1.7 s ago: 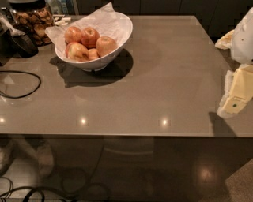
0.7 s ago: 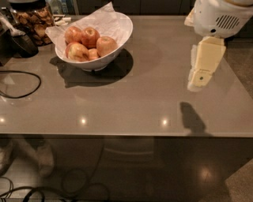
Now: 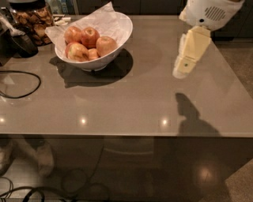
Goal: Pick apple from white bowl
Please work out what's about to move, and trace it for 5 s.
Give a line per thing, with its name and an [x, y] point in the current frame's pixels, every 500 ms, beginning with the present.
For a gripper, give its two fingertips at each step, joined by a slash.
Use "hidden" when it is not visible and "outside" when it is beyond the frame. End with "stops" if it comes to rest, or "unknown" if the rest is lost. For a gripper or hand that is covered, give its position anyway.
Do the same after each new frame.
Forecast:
robot gripper with yellow fingers: [179, 76]/[180, 18] [166, 61]/[171, 6] [160, 57]/[166, 4] [149, 53]/[154, 2] [138, 49]/[143, 1] [125, 43]/[129, 1] [117, 39]/[121, 1] [112, 38]/[116, 2] [108, 38]/[114, 4] [106, 38]/[112, 6] [103, 40]/[111, 9]

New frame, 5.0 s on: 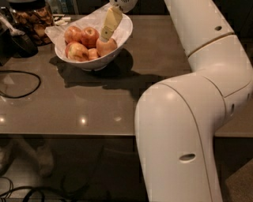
robot gripper with yellow fingers: [103, 40]/[111, 9] [103, 43]/[110, 13] [103, 46]/[111, 17] [103, 48]/[111, 20] [102, 50]/[111, 24] [101, 51]/[110, 25] [100, 52]/[109, 26] [100, 52]/[109, 27] [100, 54]/[108, 30] [102, 54]/[108, 38] [102, 53]/[108, 38]

